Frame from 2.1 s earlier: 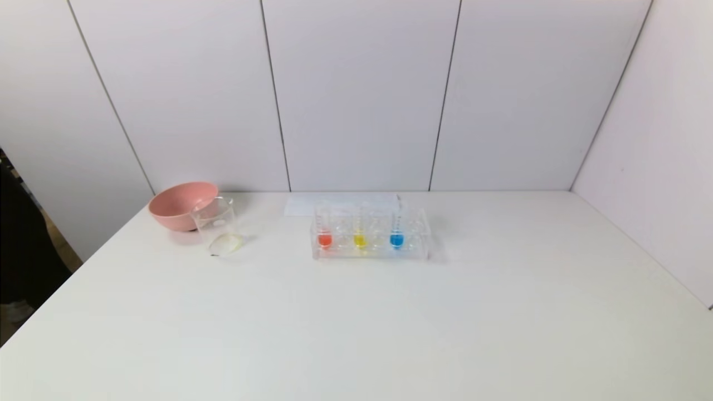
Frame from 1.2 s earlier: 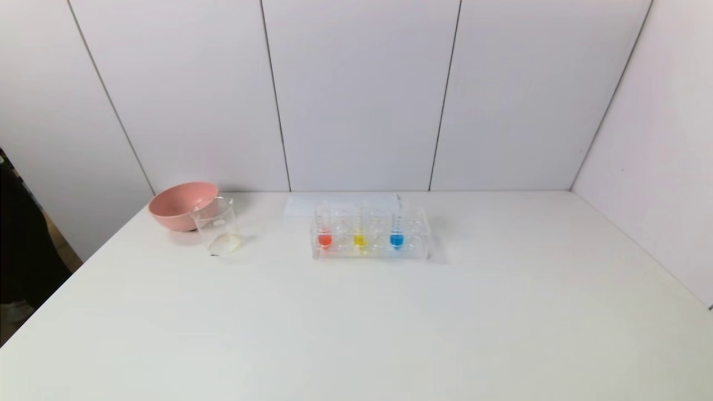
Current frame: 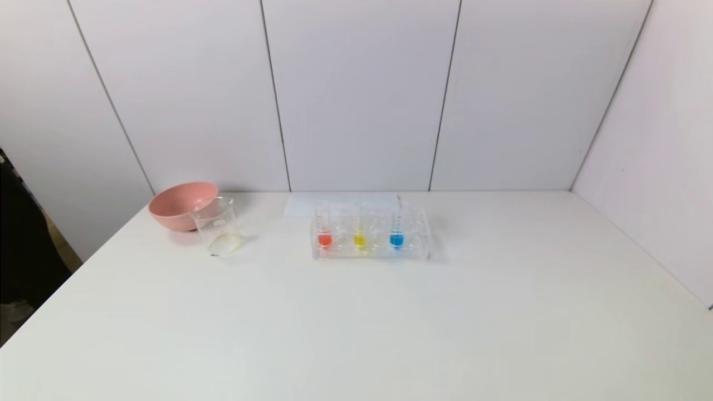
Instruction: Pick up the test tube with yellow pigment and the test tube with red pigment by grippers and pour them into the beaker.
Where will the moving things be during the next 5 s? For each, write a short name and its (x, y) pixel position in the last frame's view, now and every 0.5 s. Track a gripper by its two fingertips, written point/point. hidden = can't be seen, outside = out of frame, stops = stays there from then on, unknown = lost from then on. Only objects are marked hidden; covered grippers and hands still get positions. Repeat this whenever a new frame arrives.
robot's left gripper: outside outside outside outside outside/(3, 254) (40, 184)/(106, 187) (145, 181)/(200, 186) (200, 194)/(249, 202) (243, 200)/(289, 209) (268, 209)/(313, 219) (279, 215)/(325, 223)

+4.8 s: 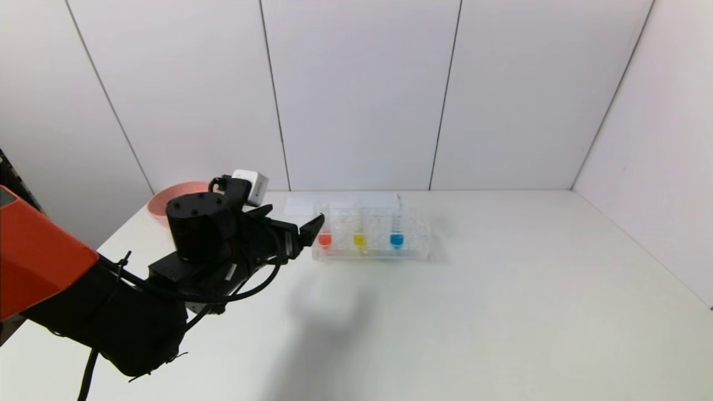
test tube with red pigment: (323, 227) (323, 227) (323, 227) (323, 227) (323, 227) (322, 227) (321, 224) (320, 219) (319, 214) (313, 197) (307, 178)
robot's left gripper: (274, 211)/(320, 219) (284, 216)/(329, 222) (293, 211)/(338, 216) (295, 208)/(340, 212) (299, 209)/(342, 213) (309, 211)/(333, 213) (316, 212)/(326, 213) (316, 210)/(326, 211) (313, 200)/(324, 201) (309, 182)/(320, 183) (304, 161)/(316, 162)

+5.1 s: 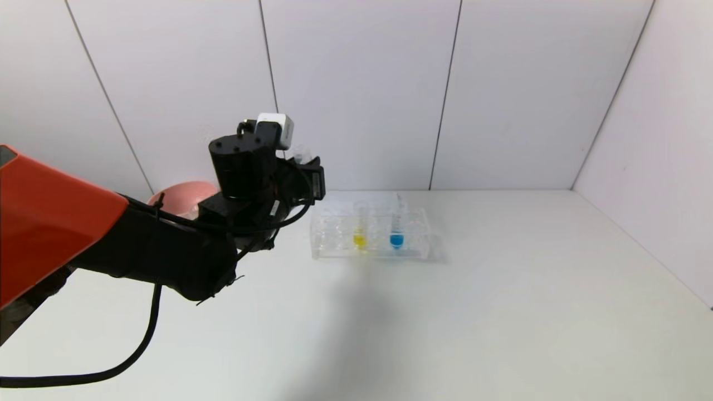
test tube with red pigment: (306, 176) (297, 159) (281, 154) (256, 155) (224, 157) (190, 158) (159, 160) (151, 167) (144, 173) (141, 177) (141, 180)
robot's left gripper: (303, 159)/(315, 160) (295, 142)/(307, 144) (277, 138)/(290, 139) (252, 138)/(265, 139) (218, 141)/(230, 141) (185, 140)/(198, 140) (150, 144)/(164, 143) (137, 152)/(151, 152) (137, 159)/(151, 159) (140, 164)/(153, 163) (139, 173)/(152, 172)

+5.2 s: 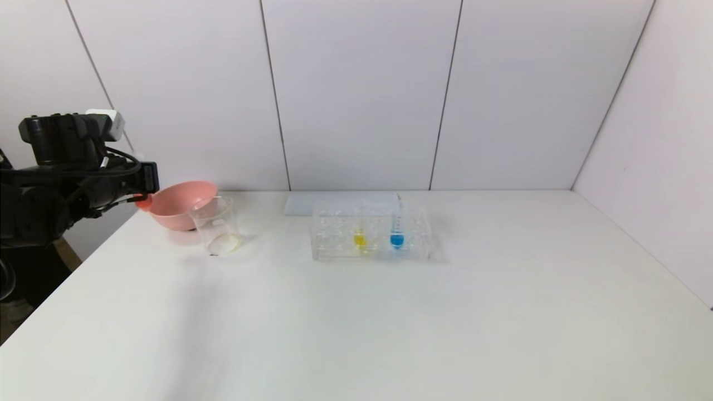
test tube with red pigment: (140, 182) (144, 181) (147, 180) (150, 181) (153, 183) (156, 185) (161, 186) (166, 187) (172, 187) (164, 186) (154, 185)
robot's left gripper: (135, 169)/(149, 169) (136, 169)/(149, 169) (144, 167)/(156, 167) (154, 169)/(165, 171) (158, 174)/(168, 177) (162, 170)/(171, 175) (168, 172)/(176, 176) (175, 173)/(182, 177) (175, 173)/(182, 178) (170, 172)/(177, 177) (152, 172)/(160, 177)

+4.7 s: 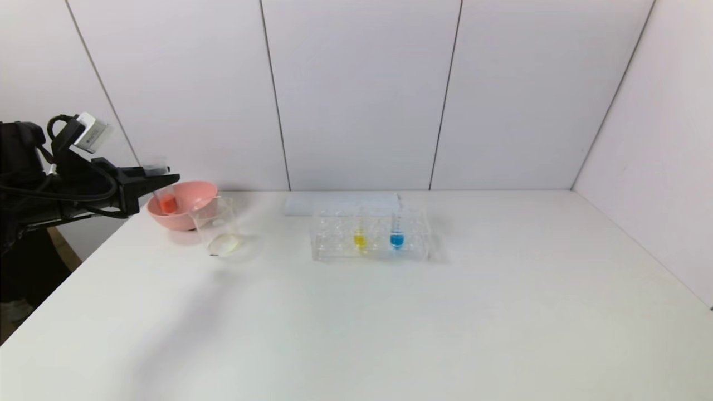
test tube with red pigment: (162, 186) (150, 184) (138, 183) (136, 183) (140, 191) (147, 198) (151, 204) (149, 208) stops
robot's left gripper: (165, 172)/(172, 177) (151, 173)/(158, 177) (143, 170)/(152, 175) (141, 171)/(150, 175) (146, 178)/(155, 182) (156, 187)/(164, 191) (157, 189)/(165, 193) (158, 199)/(165, 204) (158, 199)/(164, 206) stops

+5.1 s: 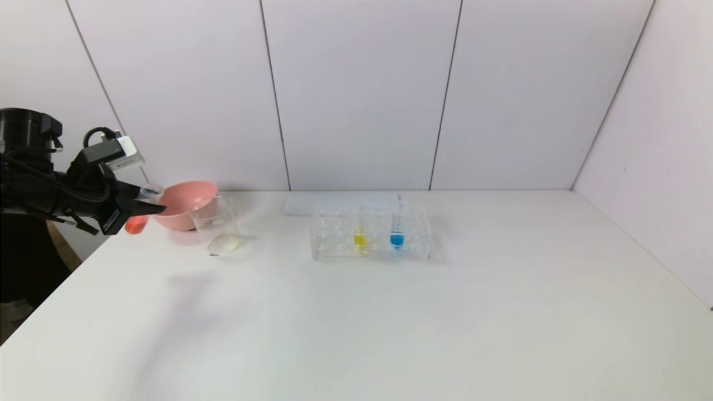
test tube with red pigment: (144, 208) (144, 209) (144, 210) (146, 210) (151, 209) (156, 209) (162, 210) (166, 207) (170, 211) stops
robot's left gripper: (155, 198)/(160, 207) (156, 202)/(160, 211) (152, 201)/(157, 211) (155, 200)/(160, 209) (161, 199)/(166, 209) (165, 198)/(170, 208) (172, 201)/(176, 211) (177, 199)/(180, 209) (181, 202)/(184, 212) stops

